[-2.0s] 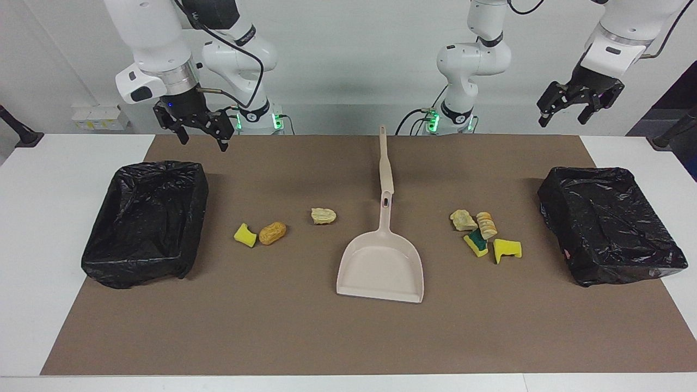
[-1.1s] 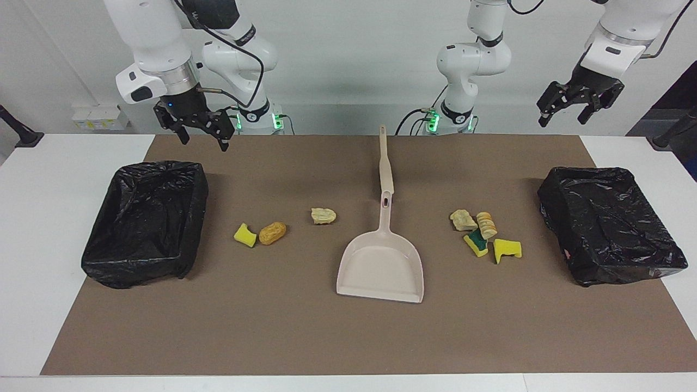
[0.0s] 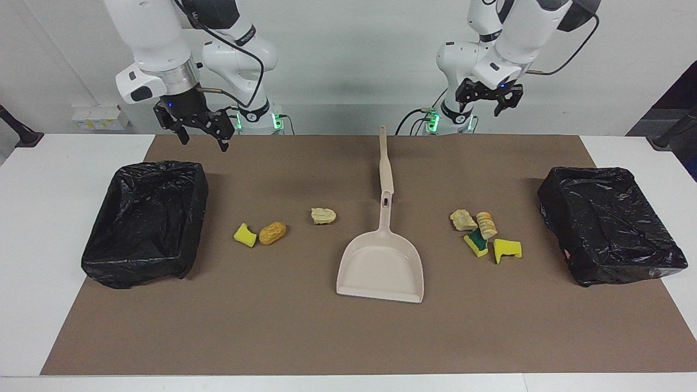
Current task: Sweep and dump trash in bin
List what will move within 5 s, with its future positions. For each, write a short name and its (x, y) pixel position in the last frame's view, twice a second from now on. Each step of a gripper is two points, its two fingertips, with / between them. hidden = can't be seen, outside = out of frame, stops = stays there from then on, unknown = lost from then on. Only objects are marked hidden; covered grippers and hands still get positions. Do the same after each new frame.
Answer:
beige dustpan: (381, 261) (381, 261) (381, 261) (381, 261) (381, 261) (381, 261) (381, 261) (381, 261) (381, 261) (392, 260) (396, 248)
beige hand brush: (386, 167) (386, 167) (386, 167) hidden hidden hidden hidden (415, 160) (466, 163) (534, 186) (571, 209)
robot's left gripper: (464, 111)/(496, 114) (404, 125)/(433, 127) (371, 139)/(397, 139) (373, 143)/(392, 144) (379, 145)/(386, 145) (380, 145)/(387, 145) (387, 141)/(394, 142) (409, 133)/(417, 134) (458, 129)/(466, 129) (515, 151)/(524, 150) (548, 178)/(556, 176)
robot's right gripper: (188, 142)/(224, 149) (208, 158)/(245, 163) (283, 194)/(319, 198) (347, 217)/(380, 220) (374, 219)/(405, 221) (370, 220)/(400, 222) (367, 218)/(397, 220) (372, 223)/(392, 225) (377, 226)/(387, 227) (376, 223)/(387, 222) (364, 220)/(371, 215)

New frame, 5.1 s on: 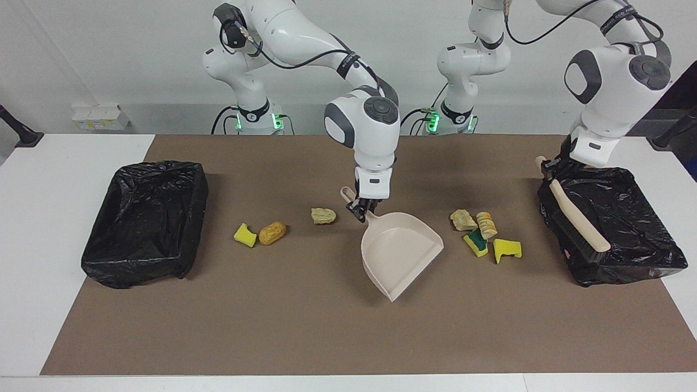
beige dustpan: (396, 246) (382, 242) (373, 235) stops
beige hand brush: (575, 212) (552, 217) (532, 218) (499, 219) (462, 219) (420, 216) (424, 215) (438, 200) (419, 191) (408, 211) (403, 219)
notched yellow sponge: (507, 249) (507, 249) (507, 249) (484, 252) (448, 252) (406, 248) (394, 247) (394, 247) (391, 247) (373, 246) (365, 240)
green and yellow sponge: (476, 243) (476, 243) (476, 243) (461, 241) (430, 239) (387, 241) (381, 237) (382, 236) (378, 234) (360, 223) (360, 222)
striped bread roll: (487, 225) (487, 225) (487, 225) (475, 226) (446, 228) (402, 228) (398, 228) (399, 228) (395, 229) (377, 237) (377, 240)
pale croissant piece: (463, 220) (463, 220) (463, 220) (456, 219) (440, 216) (412, 206) (407, 207) (407, 208) (406, 212) (399, 233) (394, 245)
robot's left gripper: (547, 183)/(555, 180) (531, 190)/(539, 188) (516, 189)/(524, 188) (489, 190)/(497, 189) (449, 190)/(456, 189) (407, 186)/(414, 186) (408, 183)/(415, 183) (417, 171)/(422, 167) (393, 166)/(399, 163) (386, 185)/(393, 183) (383, 189)/(390, 188)
robot's right gripper: (361, 221)/(369, 215) (347, 230)/(349, 222) (339, 235)/(338, 227) stops

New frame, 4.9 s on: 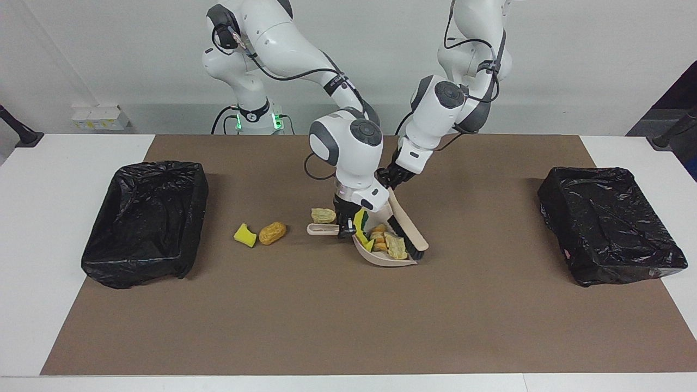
beige dustpan: (376, 233) (376, 233) (376, 233) (376, 233) (376, 232) (346, 227) (272, 213) (191, 201) (126, 193) (118, 193) (113, 194)
beige hand brush: (404, 221) (399, 211) (428, 201) (450, 187) (449, 177) (438, 166) (419, 167) (401, 172) (389, 175) stops
notched yellow sponge: (366, 241) (363, 238) (366, 241) (366, 241) (366, 241) (331, 236) (254, 224) (168, 212) (100, 202) (122, 209) (149, 218)
green and yellow sponge: (360, 222) (360, 222) (362, 221) (362, 221) (362, 221) (331, 214) (260, 198) (181, 185) (118, 176) (134, 182) (156, 190)
striped bread roll: (378, 241) (374, 236) (376, 235) (376, 235) (377, 234) (346, 230) (272, 216) (189, 204) (122, 195) (146, 207) (176, 220)
pale croissant piece: (395, 246) (389, 240) (392, 235) (392, 235) (393, 235) (364, 231) (291, 219) (208, 206) (141, 198) (150, 205) (165, 212)
robot's left gripper: (383, 191)/(390, 189) (387, 180)/(394, 180) (416, 168)/(424, 168) (441, 155)/(450, 155) (441, 144)/(449, 144) (438, 133)/(446, 134) (402, 136)/(410, 137) (379, 149)/(386, 149) (377, 151)/(384, 151) (374, 155)/(399, 153) (420, 163)/(448, 160)
robot's right gripper: (341, 238)/(339, 229) (341, 238)/(339, 229) (341, 238)/(339, 229) (341, 238)/(339, 229) (342, 237)/(340, 229) (310, 232)/(309, 223) (223, 213)/(225, 203) (125, 203)/(130, 193) (70, 187)/(76, 178) (68, 191)/(72, 181) (65, 185)/(67, 174)

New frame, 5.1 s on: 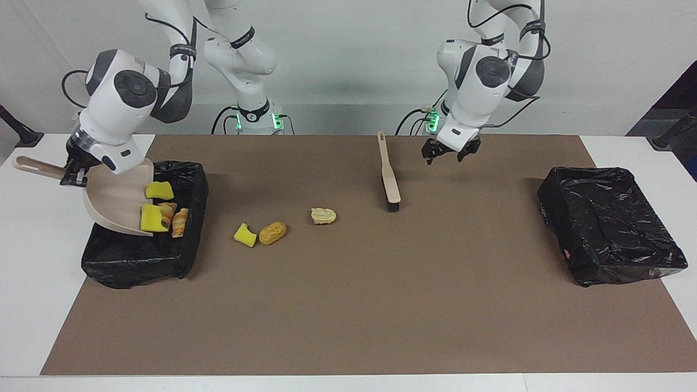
beige dustpan: (112, 194) (104, 184) (111, 175) (163, 190) (250, 220) (318, 258) (363, 274) (394, 267) (403, 262) stops
robot's left gripper: (430, 163)/(458, 160) (488, 158)/(519, 157) (511, 160)/(545, 160) (519, 157)/(556, 157) (522, 136)/(560, 137) (529, 133)/(567, 132) stops
robot's right gripper: (65, 184)/(66, 173) (52, 170)/(54, 159) (53, 154)/(57, 144) (110, 172)/(117, 164) (208, 191)/(218, 185) (290, 218)/(302, 215) (355, 235)/(366, 234) (387, 226)/(398, 227) (395, 225)/(405, 225) (396, 224)/(406, 225) (389, 226)/(405, 227)

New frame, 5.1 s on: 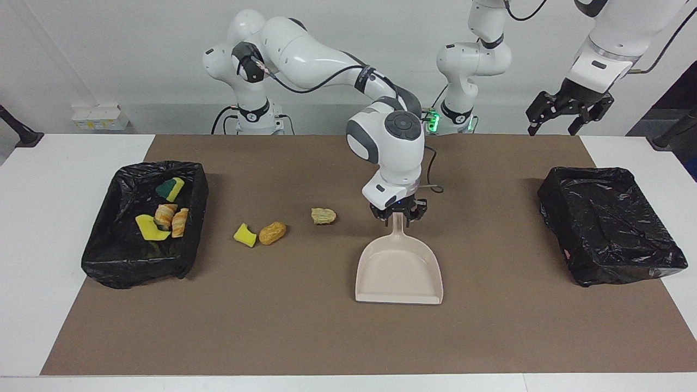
beige hand brush: hidden (389, 175) (389, 175) (389, 175) (389, 175) (387, 175) (345, 165) (289, 168) (260, 186) (245, 207) (274, 223)
small yellow sponge: (245, 235) (245, 235) (245, 235) (245, 235) (245, 235) (245, 235) (245, 235) (245, 235) (245, 235) (245, 235) (276, 249)
golden brown nugget: (272, 232) (272, 232) (272, 232) (272, 232) (272, 232) (272, 232) (272, 232) (272, 232) (272, 232) (272, 232) (290, 233)
robot's left gripper: (533, 133)/(570, 132) (533, 133)/(570, 132) (533, 133)/(570, 132) (532, 133)/(570, 132) (532, 139)/(570, 138) (533, 146)/(571, 145) (515, 167)/(554, 168) (435, 192)/(471, 199) (384, 212)/(415, 217) (377, 204)/(407, 208) (377, 207)/(405, 211)
robot's right gripper: (388, 224)/(406, 225) (380, 194)/(409, 195) (361, 153)/(389, 153) (369, 142)/(393, 140) (377, 149)/(391, 148) (380, 150)/(387, 149) (351, 134)/(358, 135) (305, 135)/(312, 138) (263, 152)/(270, 155) (257, 174)/(264, 176) (282, 192)/(290, 193)

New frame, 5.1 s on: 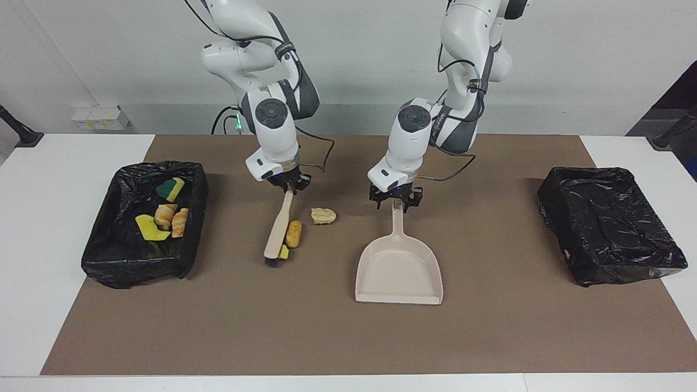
beige dustpan: (399, 265) (397, 264) (398, 265) (399, 265) (397, 264) (395, 263) (429, 236) (435, 214) (414, 213) (407, 215) (406, 213)
beige hand brush: (279, 225) (303, 212) (295, 203) (297, 210) (305, 220) (311, 220) (313, 219) (314, 217) (314, 216) (332, 209) (369, 198)
small yellow sponge: (281, 252) (315, 249) (314, 249) (315, 249) (318, 249) (324, 248) (327, 248) (329, 247) (332, 245) (353, 239) (393, 228)
golden brown nugget: (293, 233) (323, 231) (321, 232) (321, 232) (323, 231) (327, 230) (329, 229) (330, 228) (331, 227) (348, 222) (382, 211)
pale ridged dumpling: (323, 216) (329, 211) (329, 211) (329, 211) (329, 211) (329, 210) (329, 210) (330, 209) (330, 207) (342, 204) (366, 198)
robot's left gripper: (379, 208)/(403, 211) (393, 210)/(401, 212) (401, 209)/(405, 210) (397, 209)/(418, 213) (398, 211)/(419, 216) (413, 216)/(422, 220) (484, 196)/(493, 203) (481, 183)/(486, 191) (453, 188)/(458, 196) stops
robot's right gripper: (288, 191)/(296, 193) (308, 178)/(316, 179) (300, 163)/(308, 165) (299, 172)/(307, 174) (311, 184)/(318, 185) (312, 183)/(320, 184) (309, 182)/(317, 182) (308, 180)/(316, 180) (305, 180)/(312, 179) (310, 177)/(318, 175) (356, 167)/(363, 165)

